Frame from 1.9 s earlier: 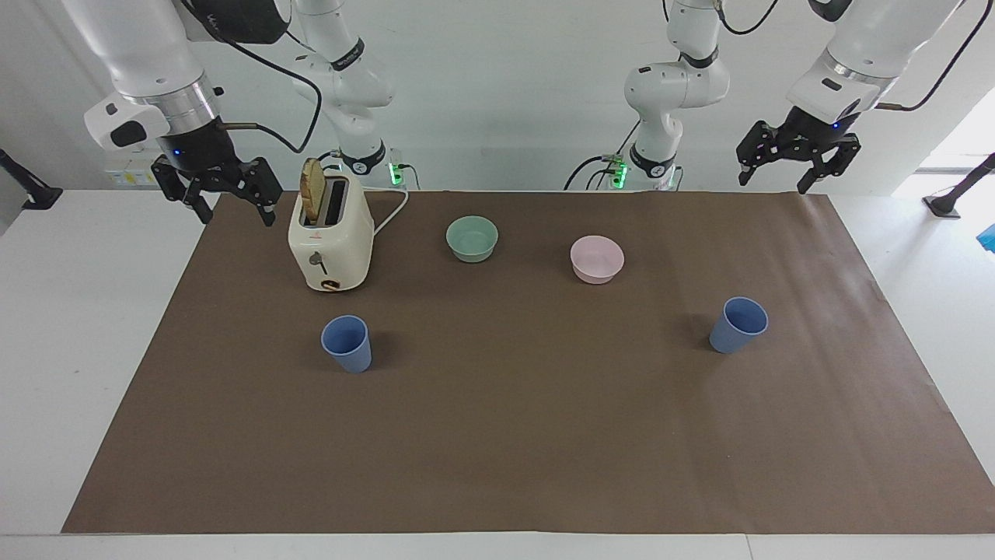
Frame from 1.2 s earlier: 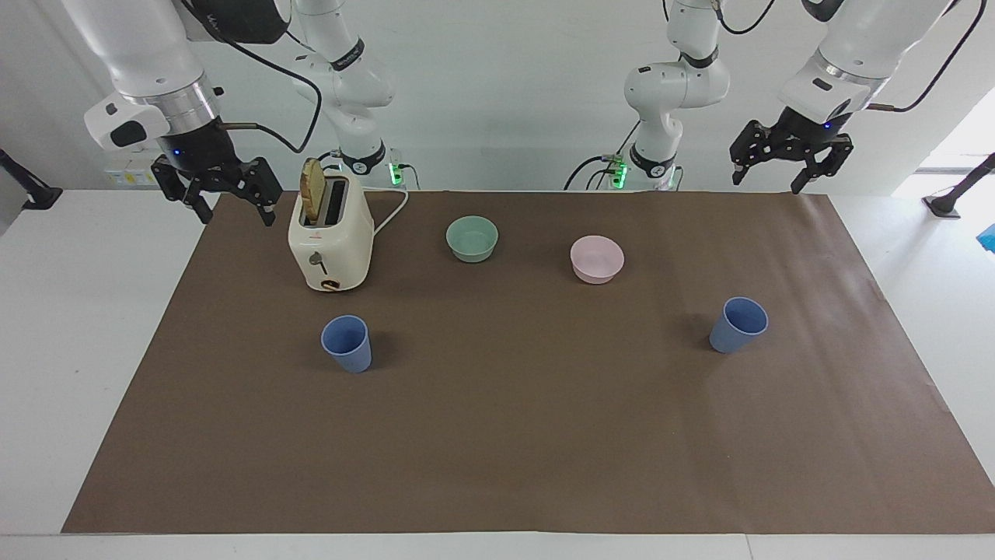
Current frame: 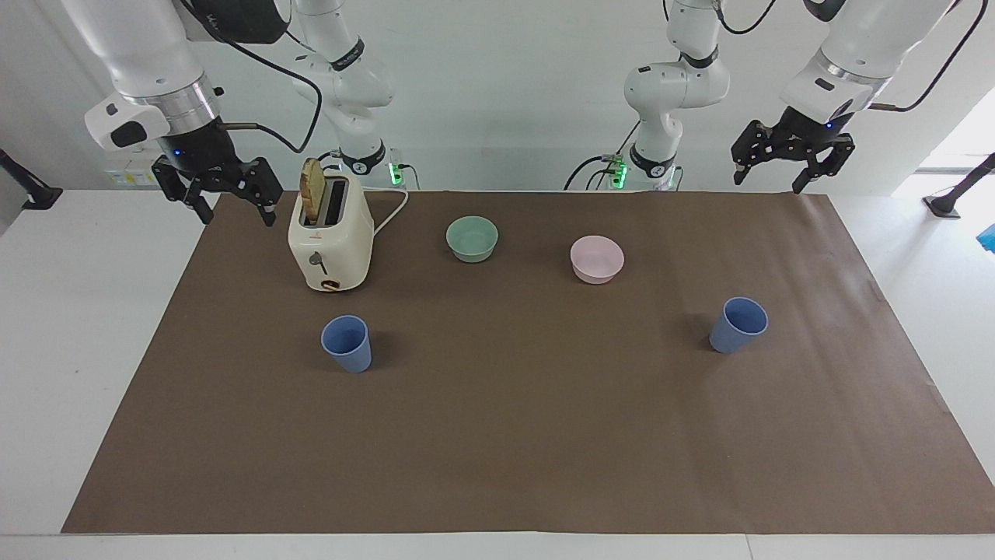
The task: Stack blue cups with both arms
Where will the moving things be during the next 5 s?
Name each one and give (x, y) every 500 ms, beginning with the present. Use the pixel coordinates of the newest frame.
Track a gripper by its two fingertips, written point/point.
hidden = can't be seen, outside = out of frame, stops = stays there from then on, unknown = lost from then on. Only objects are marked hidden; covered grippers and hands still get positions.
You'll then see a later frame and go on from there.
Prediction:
blue cup: (738, 325) (738, 325) (738, 325) (738, 325) (738, 325) (739, 325) (746, 325) (680, 314) (596, 310) (550, 323) (537, 326)
robot's left gripper: (741, 180)/(796, 188) (745, 185)/(799, 191) (757, 234)/(807, 236) (759, 293)/(804, 292) (752, 318)/(793, 314) (762, 320)/(770, 319) (771, 319)/(773, 318) (702, 304)/(704, 303) (621, 297)/(623, 297) (568, 314)/(570, 314) (555, 320)/(557, 319)

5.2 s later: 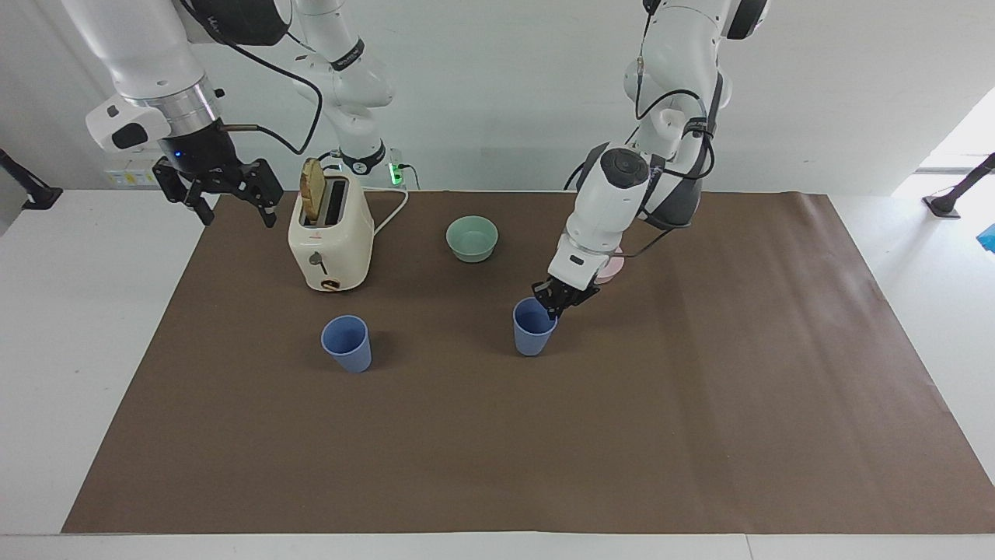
robot's left gripper: (553, 319)/(555, 319) (551, 319)/(555, 318) (554, 321)/(557, 321) (547, 324)/(573, 320) (575, 314)/(619, 310) (658, 280)/(707, 282) (694, 245)/(745, 250) (723, 201)/(778, 205) (735, 188)/(791, 192) (738, 180)/(795, 184) (739, 179)/(795, 182)
robot's right gripper: (211, 221)/(269, 223) (211, 221)/(269, 223) (210, 223)/(268, 225) (214, 221)/(272, 224) (227, 249)/(283, 251) (256, 299)/(307, 300) (279, 324)/(327, 323) (289, 341)/(336, 341) (298, 341)/(343, 340) (312, 344)/(334, 344) (323, 345)/(325, 345)

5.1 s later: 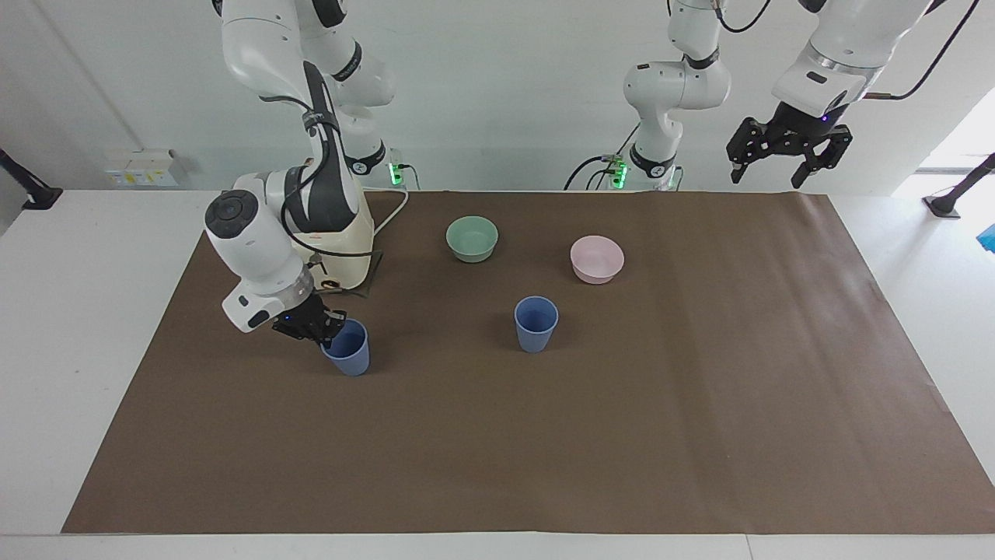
blue cup: (347, 347) (363, 337) (423, 309) (483, 285) (531, 275) (544, 284) (541, 291) (537, 293) (535, 299) (535, 310) (536, 317)
robot's right gripper: (325, 345)/(327, 345) (338, 334)/(341, 334) (400, 302)/(403, 302) (459, 277)/(462, 277) (511, 264)/(514, 264) (522, 285)/(525, 284) (517, 288)/(520, 287) (513, 290)/(515, 290) (512, 296)/(514, 296) (513, 307)/(516, 306) (500, 308)/(529, 304)

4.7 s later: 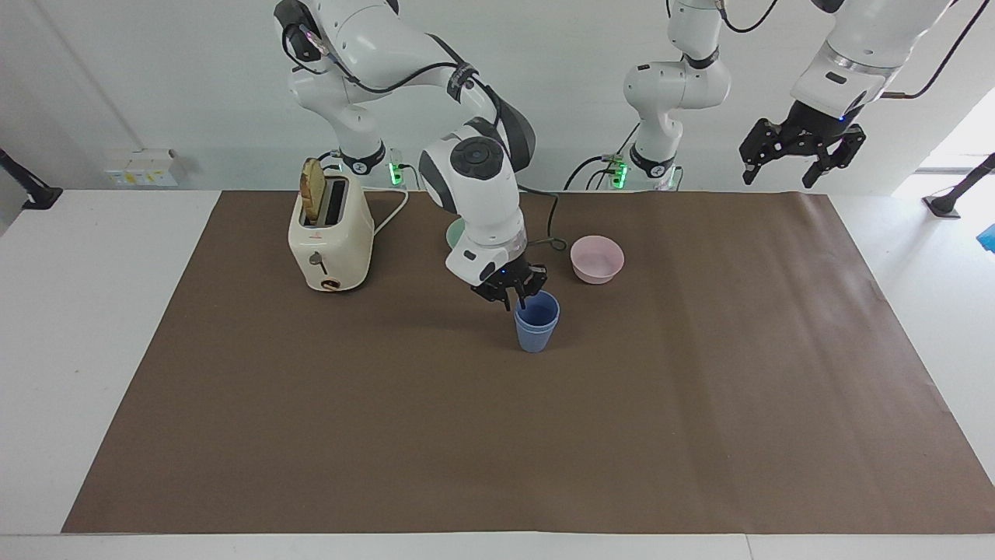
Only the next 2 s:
robot's right gripper: (509, 308)/(520, 306) (495, 308)/(529, 304) (403, 289)/(455, 286) (300, 261)/(356, 259) (225, 244)/(285, 244)

